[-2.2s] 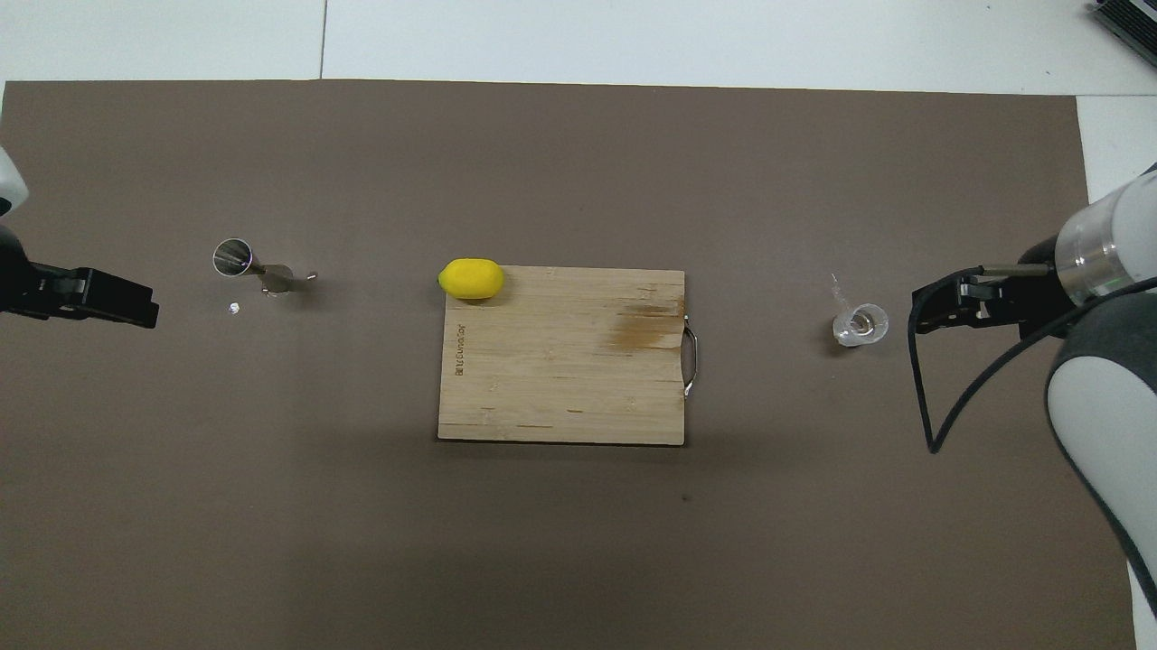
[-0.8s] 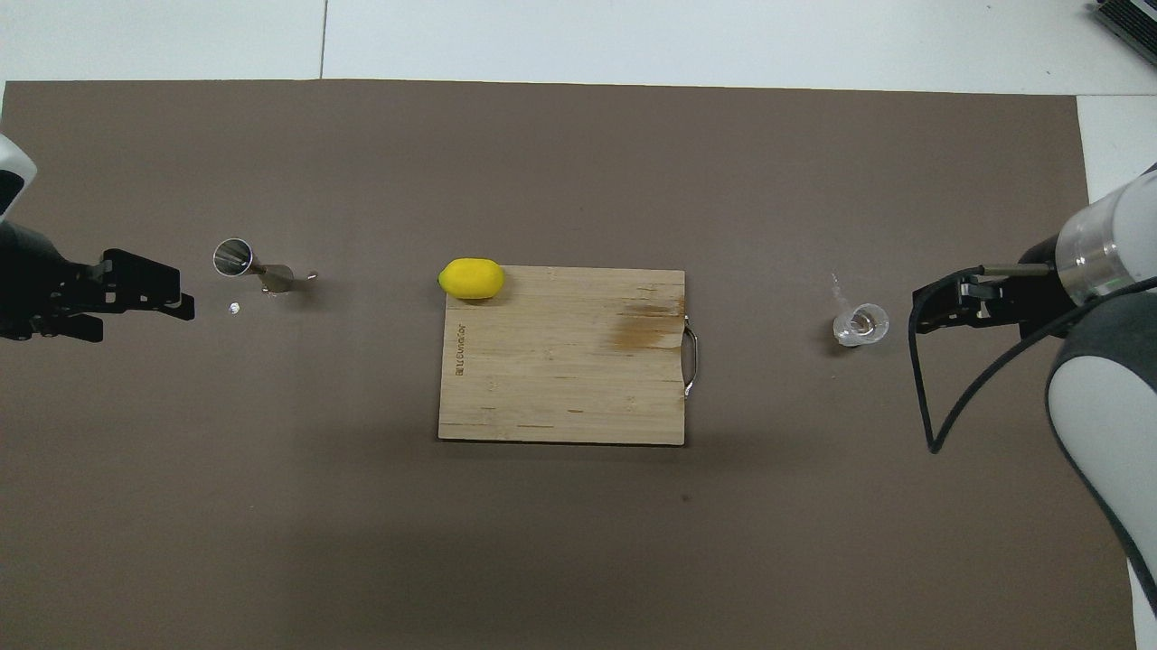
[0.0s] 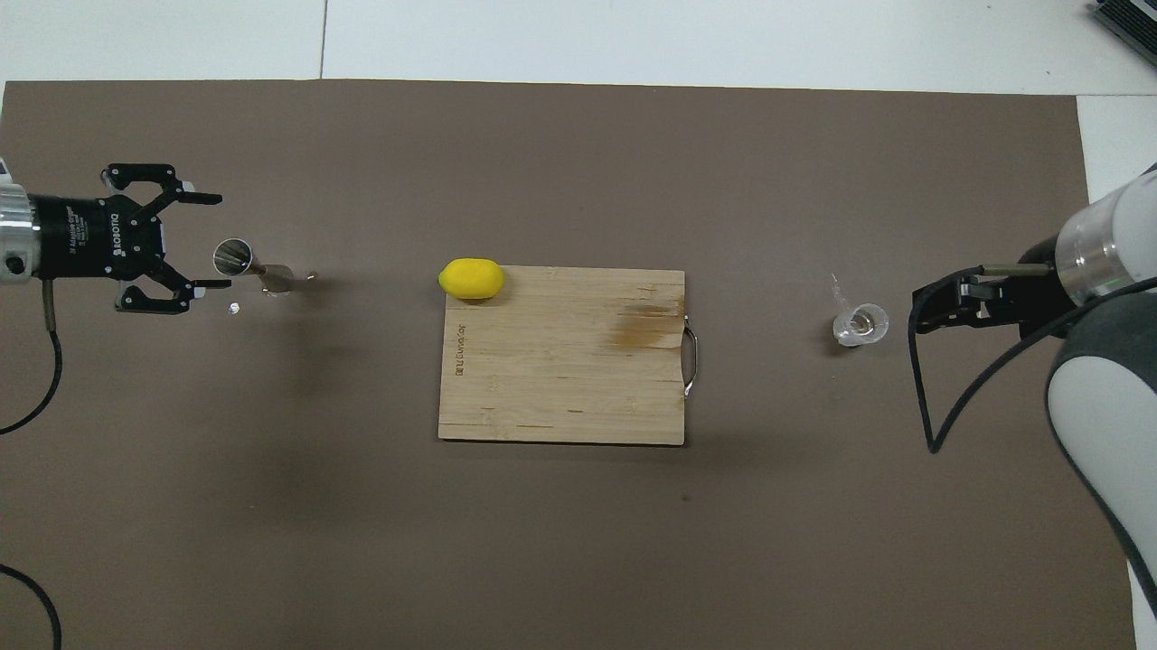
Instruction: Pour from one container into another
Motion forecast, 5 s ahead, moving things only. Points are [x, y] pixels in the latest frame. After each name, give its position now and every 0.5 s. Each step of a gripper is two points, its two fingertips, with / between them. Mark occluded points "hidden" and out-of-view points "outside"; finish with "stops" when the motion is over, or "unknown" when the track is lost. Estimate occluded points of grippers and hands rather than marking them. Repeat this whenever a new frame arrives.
metal jigger: [251, 265] [251, 265] [251, 265] [251, 265] [255, 265] [269, 264] [385, 249] [496, 242] [579, 258] [636, 307] [646, 325]
robot's left gripper: [212, 197]/[222, 275] [194, 209]/[221, 268] [205, 222]/[233, 277] [214, 227]/[241, 280] [226, 234]/[244, 272] [242, 235]/[255, 265] [340, 217]/[348, 254] [492, 210]/[505, 247] [599, 251]/[618, 285] [638, 295]/[657, 328] [641, 302]/[660, 336]

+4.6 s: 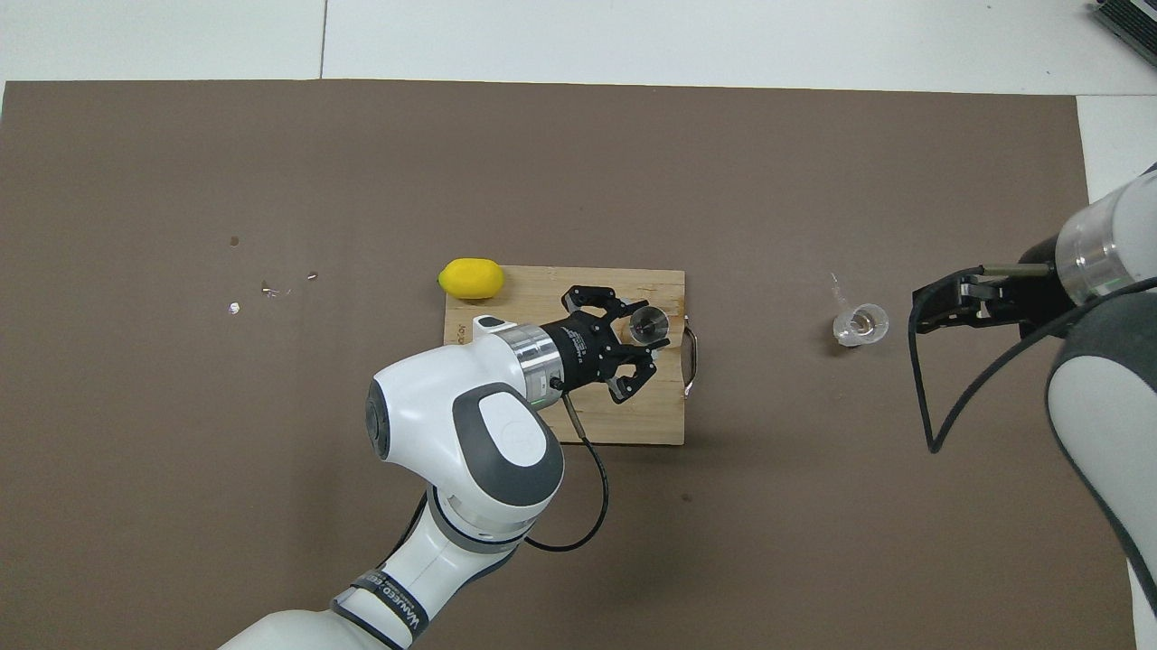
robot's left gripper: [643, 303]/[662, 336] [637, 298]/[662, 341] [640, 278]/[673, 344] [589, 208]/[613, 288] [459, 129]/[470, 217] [317, 123]/[295, 205] [258, 187]/[188, 226] [186, 302]/[93, 298] [137, 312]/[33, 300] stops
robot's right gripper: [1020, 328]/[923, 322] [1024, 309]/[931, 299] [1019, 311]/[936, 279] [978, 321]/[922, 267] [933, 319]/[905, 255] [900, 323]/[885, 259] [890, 338]/[876, 278] [874, 353]/[858, 293] [864, 356]/[848, 303] [857, 347]/[847, 315] [849, 330]/[841, 296]

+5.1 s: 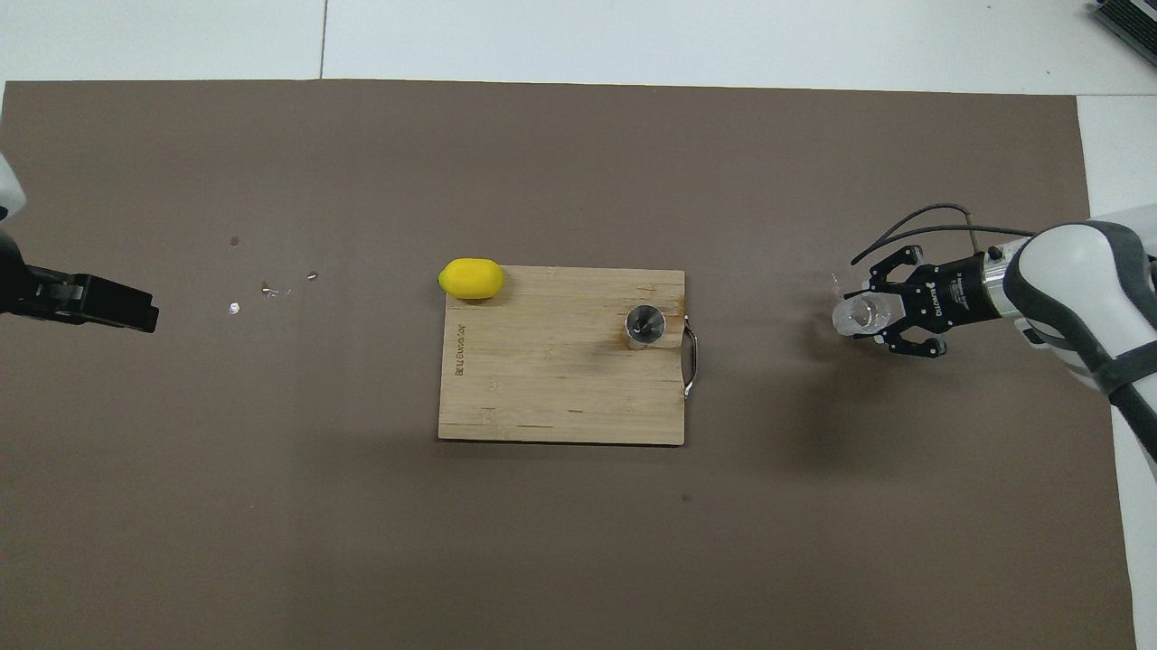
small clear cup: [861, 314] [807, 292] [740, 286] [691, 287] [677, 297] [671, 303] hidden hidden hidden hidden hidden
robot's right gripper: [843, 327]/[835, 293] [777, 304]/[771, 268] [728, 297]/[720, 260] [699, 306]/[688, 269] [696, 311]/[682, 276] [688, 314]/[672, 280] [705, 310]/[685, 278] [700, 312]/[676, 282] stops

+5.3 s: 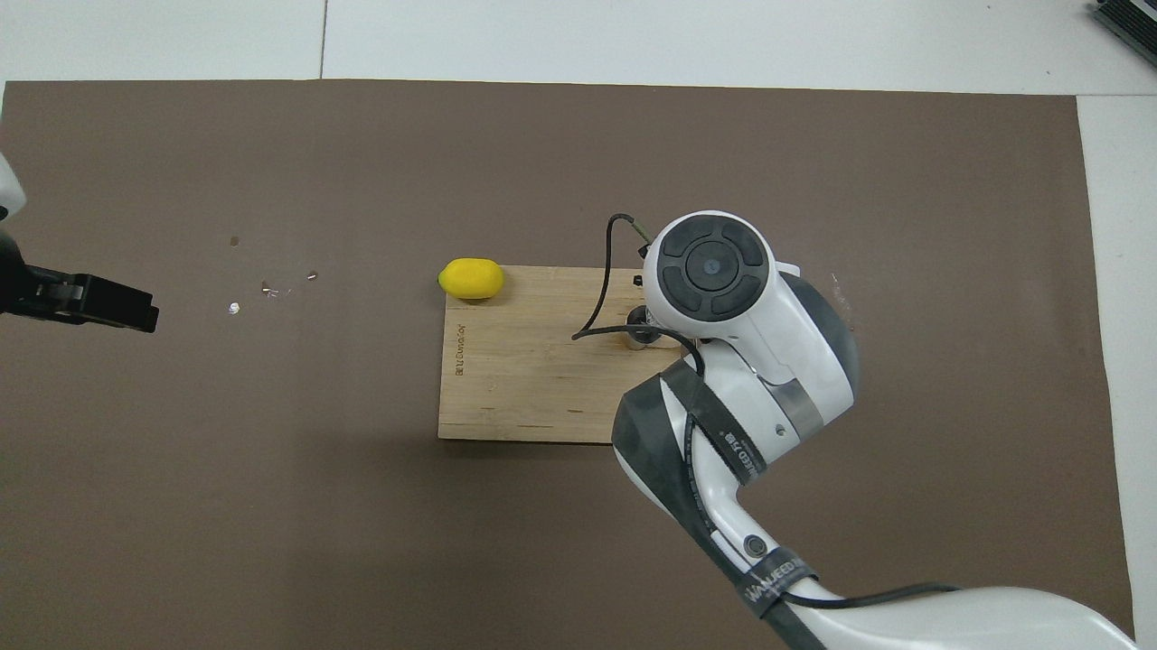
small clear cup: hidden [696, 300] [773, 284] [830, 302] [845, 311] [860, 320] [871, 327] stops
robot's right gripper: [694, 316]/[671, 285] [703, 315]/[686, 280] [775, 305]/[765, 269] [839, 325]/[831, 291] [862, 346]/[856, 314] [871, 351]/[865, 305] [921, 340]/[912, 274] [947, 345]/[917, 280] [946, 330]/[879, 299] [1002, 285]/[919, 264] [1041, 273]/[949, 256]

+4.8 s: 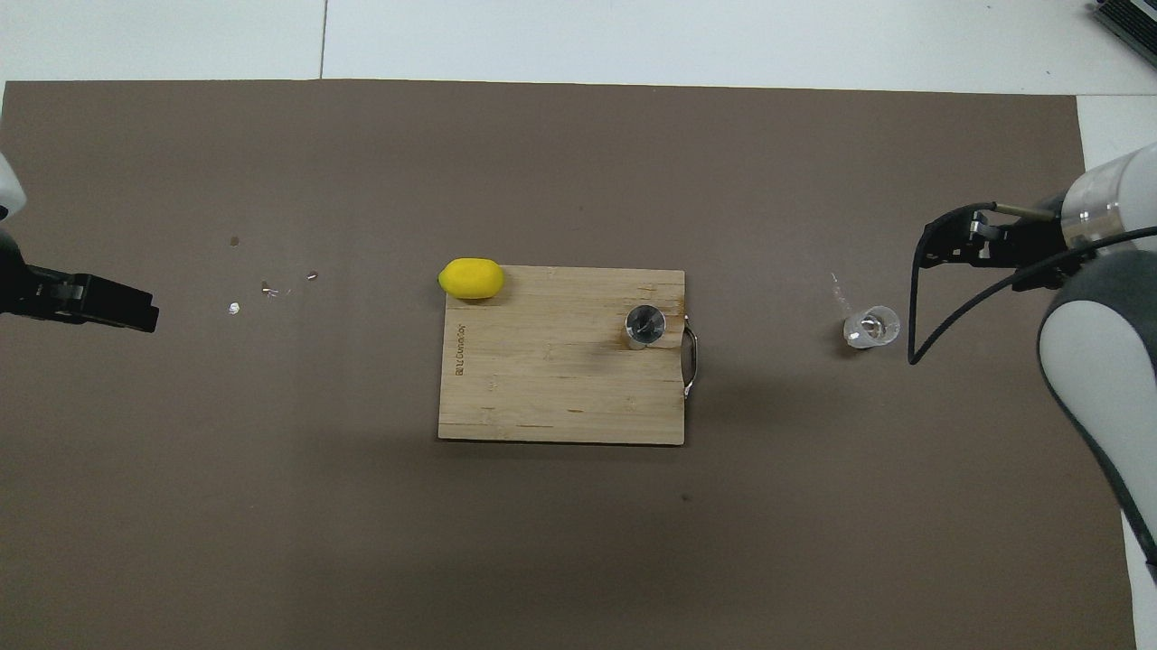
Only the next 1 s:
robot's right gripper: [1026, 272]/[937, 251] [1045, 290]/[951, 278] [1038, 308]/[944, 298]

